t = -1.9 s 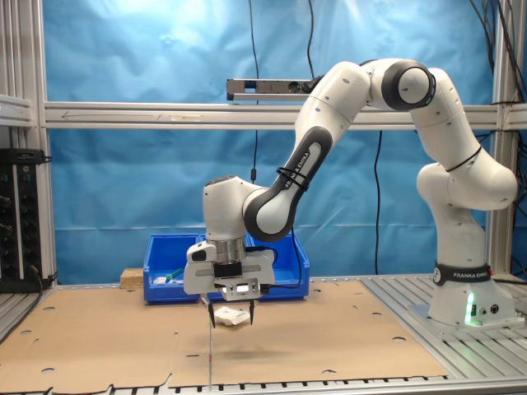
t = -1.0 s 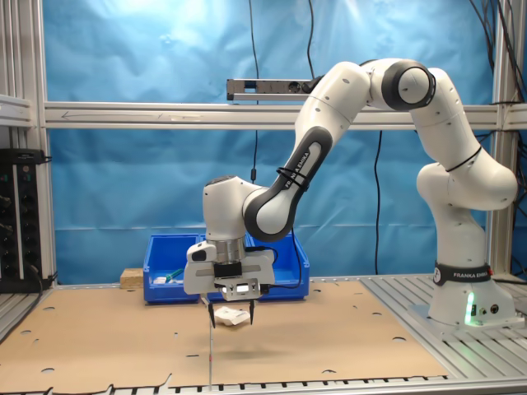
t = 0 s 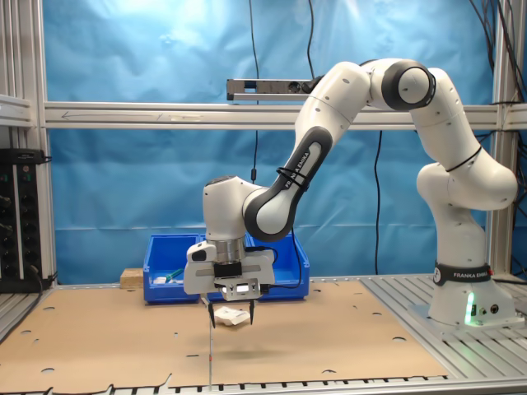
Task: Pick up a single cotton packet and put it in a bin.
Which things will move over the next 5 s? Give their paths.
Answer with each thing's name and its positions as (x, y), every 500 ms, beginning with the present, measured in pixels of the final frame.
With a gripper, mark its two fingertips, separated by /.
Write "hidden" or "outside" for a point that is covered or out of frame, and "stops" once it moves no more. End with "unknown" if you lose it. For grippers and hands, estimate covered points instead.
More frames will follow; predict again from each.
robot gripper: (214, 328)/(251, 324) (214, 328)/(251, 324) (214, 328)/(251, 324) (214, 328)/(251, 324) (214, 327)/(251, 323) (215, 321)/(252, 317) (221, 308)/(257, 300) (229, 297)/(260, 285) (232, 290)/(256, 275) (235, 289)/(255, 275) (238, 292)/(253, 276)

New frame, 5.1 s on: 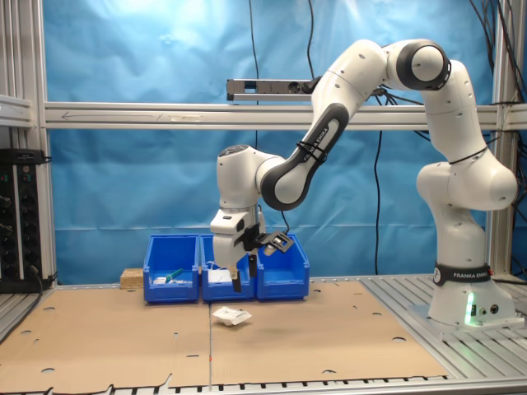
robot gripper: (238, 292)/(253, 276) (237, 298)/(251, 282) (236, 304)/(249, 287) (234, 309)/(247, 292) (232, 313)/(245, 296) (231, 317)/(245, 299) (231, 319)/(244, 301) (224, 318)/(238, 301) (220, 323)/(234, 305) (221, 328)/(235, 309) (221, 329)/(236, 310)

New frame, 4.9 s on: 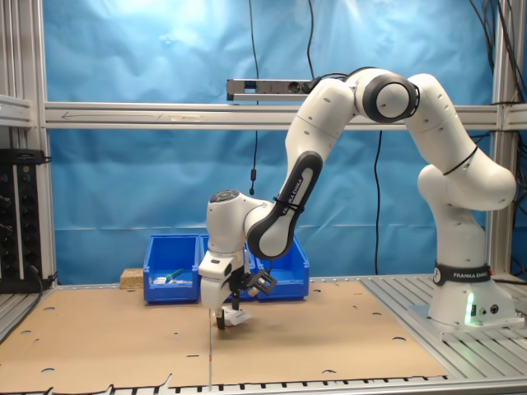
white cotton packet: (231, 316) (231, 316) (231, 316) (231, 316) (231, 316) (232, 314) (232, 312) (232, 311) (232, 311) (232, 311) (230, 298)
robot gripper: (221, 329)/(236, 310) (221, 329)/(236, 310) (221, 329)/(236, 310) (221, 329)/(236, 310) (221, 329)/(236, 310) (224, 327)/(234, 313) (226, 324)/(232, 315) (227, 322)/(231, 318) (227, 322)/(231, 318) (227, 322)/(231, 318) (225, 308)/(229, 304)

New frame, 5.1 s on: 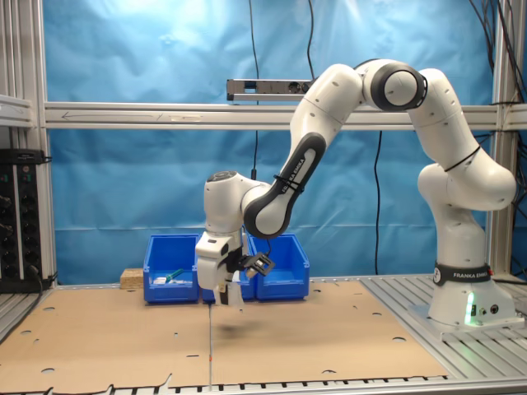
white cotton packet: (229, 295) (242, 273) (256, 251) (269, 230) (274, 226) (279, 223) (282, 221) (282, 221) (282, 221) (282, 221) (281, 233)
robot gripper: (225, 304)/(228, 300) (239, 283)/(242, 279) (252, 261)/(256, 258) (266, 239)/(269, 236) (271, 236)/(274, 233) (275, 232)/(279, 230) (278, 230)/(282, 228) stops

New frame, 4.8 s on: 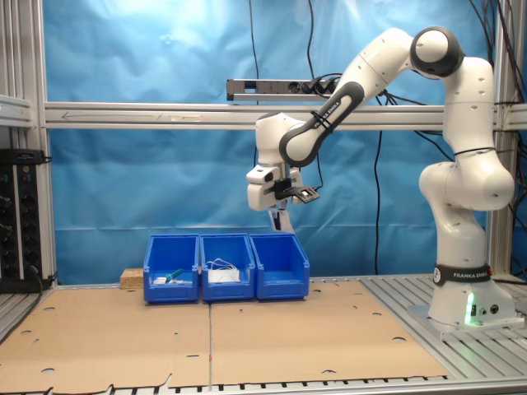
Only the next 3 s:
white cotton packet: (282, 221) (281, 252) (280, 277) stops

